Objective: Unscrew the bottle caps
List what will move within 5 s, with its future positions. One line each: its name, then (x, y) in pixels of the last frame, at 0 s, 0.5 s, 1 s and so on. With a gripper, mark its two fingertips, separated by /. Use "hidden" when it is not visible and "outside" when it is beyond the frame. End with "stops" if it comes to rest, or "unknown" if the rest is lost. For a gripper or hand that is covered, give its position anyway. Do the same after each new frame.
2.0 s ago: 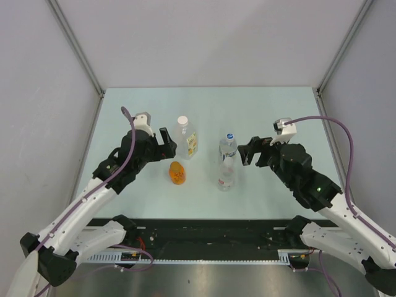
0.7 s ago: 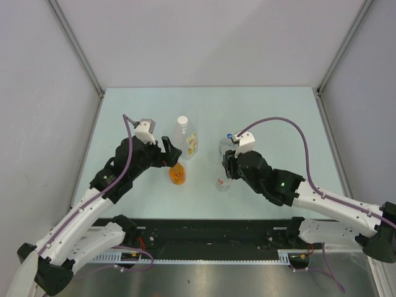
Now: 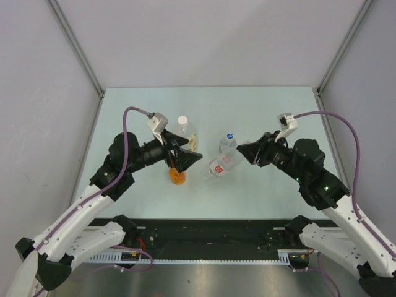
clear bottle with red label: (223, 164) (215, 162) (212, 161) (212, 161) (210, 161) (212, 160) (213, 151) (216, 150) (217, 150) (216, 151) (215, 154)
white bottle cap: hidden (240, 137) (240, 136) (239, 135) (238, 137) (239, 136) (235, 126) (235, 125) (233, 123) hidden hidden
robot's left gripper: (189, 141)/(202, 155) (205, 139)/(211, 159) (215, 151)/(217, 171) (217, 154)/(219, 173) (219, 156)/(220, 175) (220, 160)/(221, 171) (215, 147)/(222, 159) (214, 145)/(225, 155) (213, 144)/(225, 153) (213, 146)/(225, 155) (214, 148)/(224, 159)
robot's right gripper: (238, 147)/(244, 146) (234, 143)/(236, 141) (234, 139)/(236, 136) (234, 138)/(235, 134) (231, 140)/(233, 137) (231, 143)/(235, 133) (248, 120)/(260, 115) (234, 124)/(247, 123) (234, 122)/(245, 122) (232, 121)/(239, 121) (233, 124)/(236, 124)

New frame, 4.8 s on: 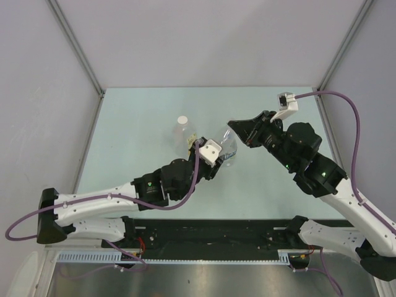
clear bottle with red label: (215, 152) (217, 158) (215, 177) (214, 186) (217, 178) (220, 169) (212, 151) (210, 141) (218, 147) (220, 149) (220, 149)
white bottle cap: hidden (238, 131) (238, 157) (239, 169) (240, 159) (241, 148) (231, 127) (226, 114) (233, 119) hidden hidden
robot's left gripper: (212, 146)/(224, 155) (221, 155)/(227, 168) (224, 176)/(221, 191) (223, 196)/(215, 207) (224, 196)/(216, 207) (227, 167)/(227, 179) (213, 137)/(220, 147) (211, 137)/(221, 146) (213, 139)/(224, 148) (216, 141)/(226, 150) (216, 142)/(226, 151)
robot's right gripper: (234, 122)/(235, 122) (234, 132)/(238, 129) (233, 159)/(234, 151) (236, 181)/(235, 172) (236, 182)/(235, 173) (230, 172)/(232, 150) (235, 151)/(246, 135) (251, 121)/(264, 119) (234, 122)/(246, 121) (232, 120)/(242, 119) (231, 120)/(242, 119)

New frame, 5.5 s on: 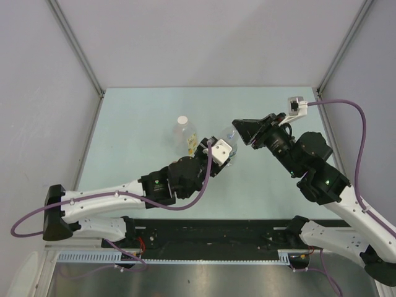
clear bottle with red label: (221, 150) (220, 159) (218, 175) (215, 195) (217, 195) (219, 191) (221, 183) (222, 175) (223, 170) (218, 182) (216, 188)
white bottle cap: hidden hidden (241, 154) (241, 180) (244, 182) (247, 177) (247, 167) (247, 157) (249, 151) (245, 165) (250, 171)
robot's left gripper: (216, 142)/(227, 151) (222, 148)/(231, 158) (224, 174)/(223, 188) (224, 200)/(215, 209) (225, 202)/(215, 211) (229, 192)/(222, 202) (230, 184)/(224, 195) (230, 175)/(226, 187) (232, 166)/(230, 178) (226, 187)/(219, 197) (224, 195)/(215, 204)
robot's right gripper: (235, 120)/(241, 119) (234, 125)/(239, 122) (231, 158)/(232, 148) (235, 187)/(231, 175) (237, 191)/(232, 179) (244, 182)/(241, 170) (243, 173)/(242, 161) (243, 161)/(243, 151) (248, 148)/(250, 140) (242, 170)/(239, 159) (244, 182)/(239, 171)

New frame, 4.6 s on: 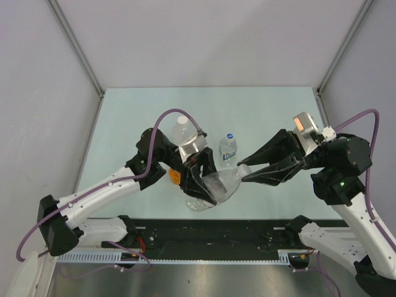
clear bottle with red label: (217, 188) (216, 188) (215, 167) (194, 149) (185, 146) (186, 149) (186, 151) (188, 152) (196, 155) (217, 160) (223, 162)
white bottle cap: (244, 171) (253, 170) hidden hidden hidden hidden hidden hidden (274, 145) hidden hidden
robot's left gripper: (225, 191)/(217, 201) (224, 194)/(216, 203) (223, 169)/(222, 180) (193, 142)/(202, 149) (191, 144)/(199, 152) (190, 146)/(198, 155) (190, 148)/(198, 157) (191, 149)/(198, 157) (198, 150)/(205, 159) (225, 158)/(227, 169) (233, 161)/(234, 171)
robot's right gripper: (242, 177)/(238, 165) (248, 181)/(244, 169) (261, 111)/(268, 107) (284, 128)/(291, 131) (276, 150)/(282, 153) (275, 146)/(280, 149) (271, 141)/(279, 146) (268, 140)/(282, 147) (259, 105)/(276, 111) (254, 134)/(266, 123) (242, 141)/(253, 130)

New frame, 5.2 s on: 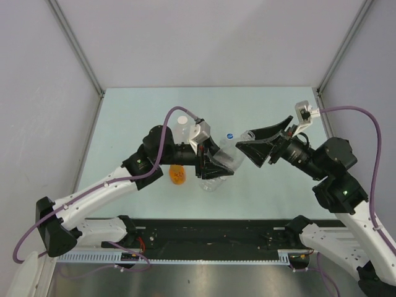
clear bottle with red label: (225, 162) (223, 166) (223, 168) (223, 168) (240, 147) (259, 120) (273, 110) (277, 110) stops
robot's left gripper: (233, 162)/(234, 172) (232, 167)/(232, 177) (231, 168)/(231, 178) (230, 163)/(231, 181) (215, 145)/(223, 168) (169, 124)/(187, 146) (155, 129)/(176, 147) (163, 135)/(184, 152) (168, 135)/(188, 152) (169, 136)/(189, 153) (171, 137)/(190, 154)
robot's right gripper: (236, 142)/(247, 131) (232, 143)/(240, 135) (236, 144)/(241, 139) (237, 146)/(241, 141) (243, 136)/(248, 132) (265, 99)/(275, 100) (294, 85)/(302, 88) (293, 90)/(300, 93) (290, 89)/(297, 92) (287, 92)/(294, 95) (286, 92)/(294, 95)

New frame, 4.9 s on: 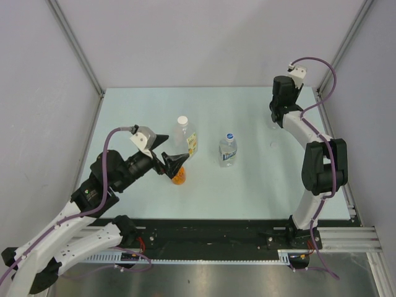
blue-capped water bottle: (228, 151) (228, 151) (228, 151) (228, 151) (228, 151) (228, 151) (228, 151) (228, 150) (223, 156) (215, 164) (208, 172)
robot's left gripper: (170, 137)/(189, 153) (171, 138)/(190, 155) (172, 138)/(191, 155) (172, 138)/(191, 155) (167, 138)/(187, 151) (169, 143)/(190, 149) (173, 144)/(192, 152) (172, 148)/(191, 155) (174, 143)/(194, 154) (199, 136)/(210, 160) (211, 148)/(214, 174)
robot's right gripper: (287, 93)/(294, 95) (281, 94)/(295, 99) (280, 90)/(296, 97) (277, 86)/(294, 92) (254, 87)/(277, 90) (223, 124)/(245, 121) (218, 136)/(237, 133) (226, 136)/(233, 136) (234, 124)/(240, 124) (227, 138)/(230, 136) (226, 155)/(227, 149)

